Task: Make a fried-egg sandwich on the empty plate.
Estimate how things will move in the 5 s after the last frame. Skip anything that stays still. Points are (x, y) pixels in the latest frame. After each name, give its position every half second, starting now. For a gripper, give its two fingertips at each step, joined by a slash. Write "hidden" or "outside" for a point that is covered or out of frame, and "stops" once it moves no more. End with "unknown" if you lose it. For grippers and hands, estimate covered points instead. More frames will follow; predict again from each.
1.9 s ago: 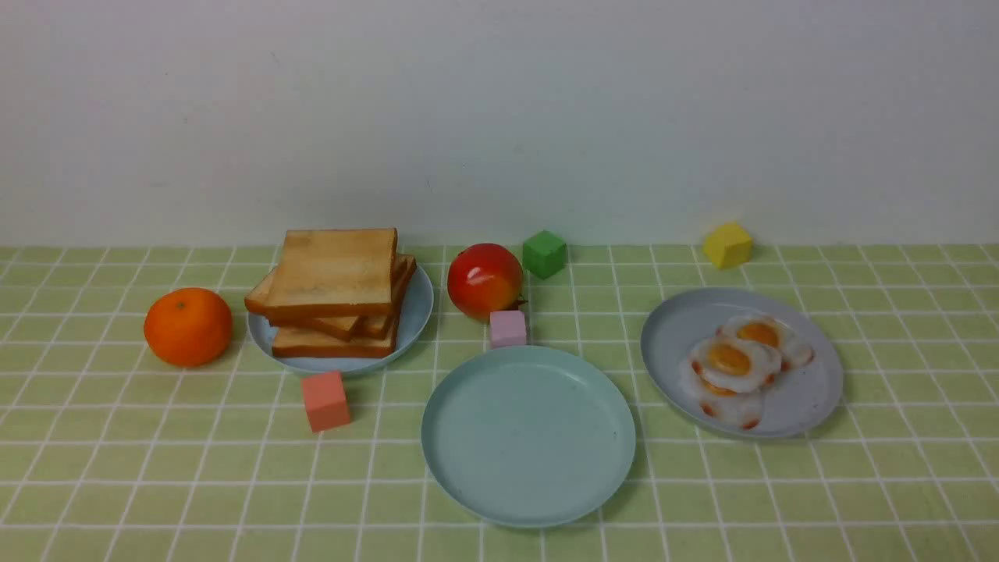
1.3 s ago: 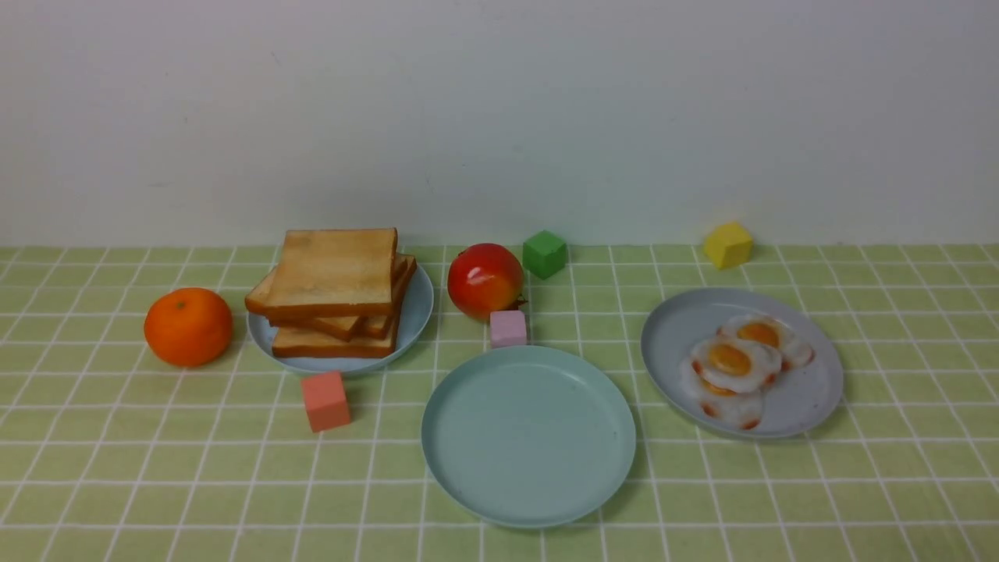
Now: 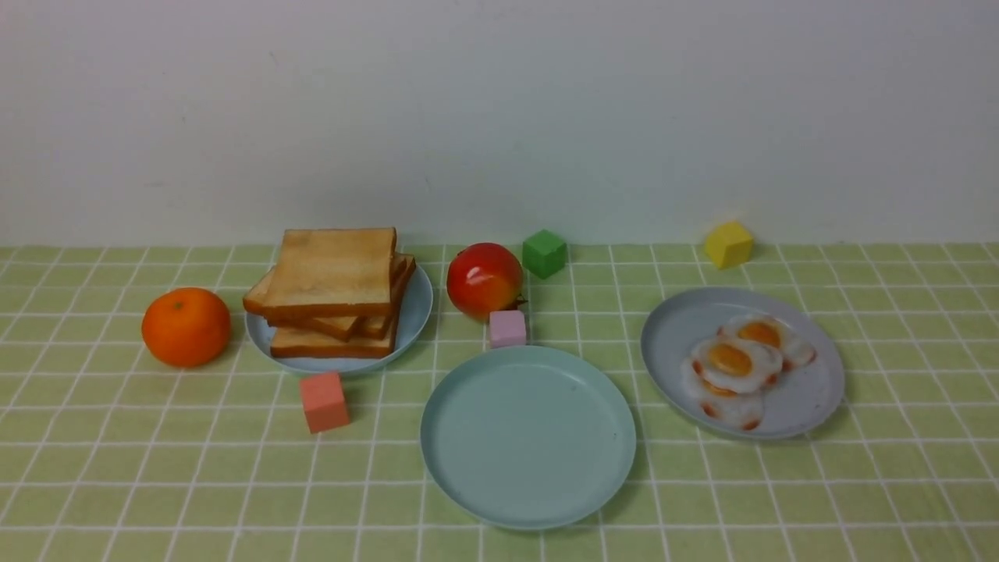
toast slice: (332, 273) (332, 273) (332, 273) (332, 273) (332, 273) (342, 258) (548, 442) (531, 439) stops
fried egg: (735, 362) (735, 362) (735, 362) (735, 362) (735, 362) (735, 362) (735, 362) (735, 362) (735, 362) (740, 353) (748, 337)
robot's left gripper: outside outside (220, 334)/(248, 314) (245, 274)/(271, 261) (264, 291)/(294, 278) (287, 267)/(290, 266) (486, 441)/(490, 440) (461, 433)/(498, 427) (448, 355)/(501, 367) (535, 389)/(535, 389) (470, 294)/(470, 294)
robot's right gripper: outside outside (852, 356)/(881, 361) (820, 423)/(848, 428) (818, 422)/(846, 428) (816, 430)/(844, 436) (816, 431)/(844, 436) (804, 371)/(841, 390) (804, 345)/(837, 387) (750, 349)/(770, 384) (775, 335)/(780, 345)

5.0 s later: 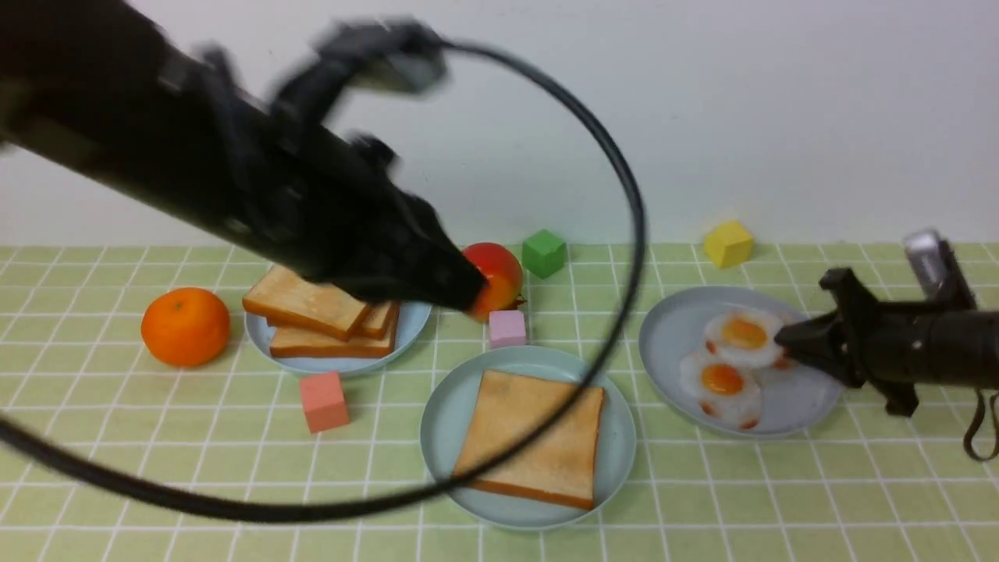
fried egg: (748, 337) (523, 372) (528, 437) stops
toast slice: (325, 286) (325, 286) (325, 286) (325, 286) (322, 281) (314, 270) (398, 320) (543, 412) stops
robot's left gripper: (470, 294)/(470, 294) (269, 357)/(269, 357) (281, 296)/(281, 296) (246, 261)/(247, 260) (243, 272)/(280, 257) (271, 279)/(285, 274) (276, 165)/(280, 163) (475, 393)/(480, 392) (466, 413)/(497, 405) (392, 417)/(450, 417) outside
robot's right gripper: (775, 335)/(780, 345) (561, 353)/(569, 359) (602, 356)/(649, 367) (634, 284)/(692, 238) (555, 366)/(601, 292) (561, 369)/(606, 295) (624, 369)/(670, 291) (693, 329)/(754, 259) (731, 322)/(783, 267) (889, 356)/(889, 356) (979, 492)/(979, 492)

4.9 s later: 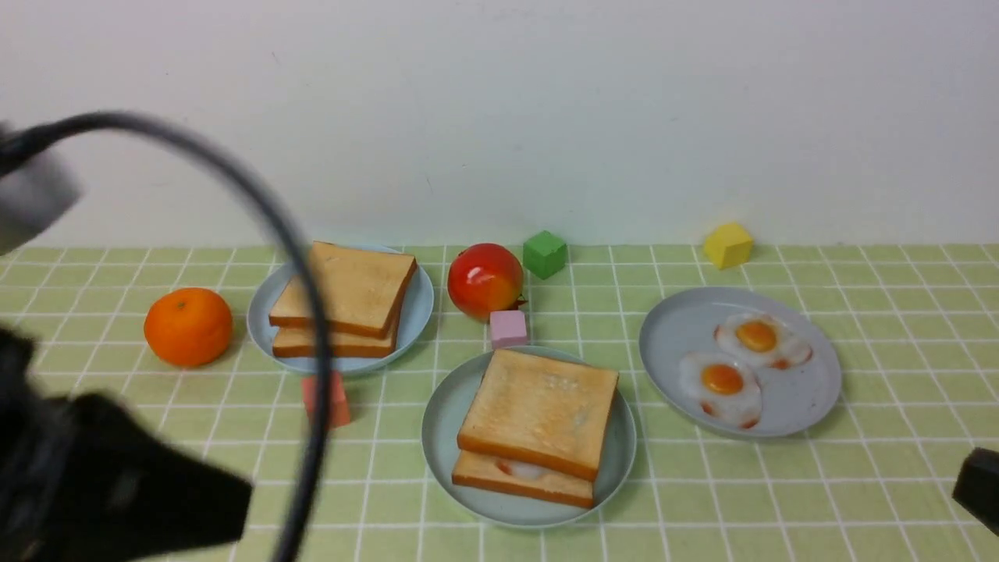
robot's left gripper: (235, 497)/(247, 498) outside outside outside outside stops
robot's right gripper: (963, 477)/(964, 476) (957, 546)/(958, 545) outside outside outside outside outside outside stops

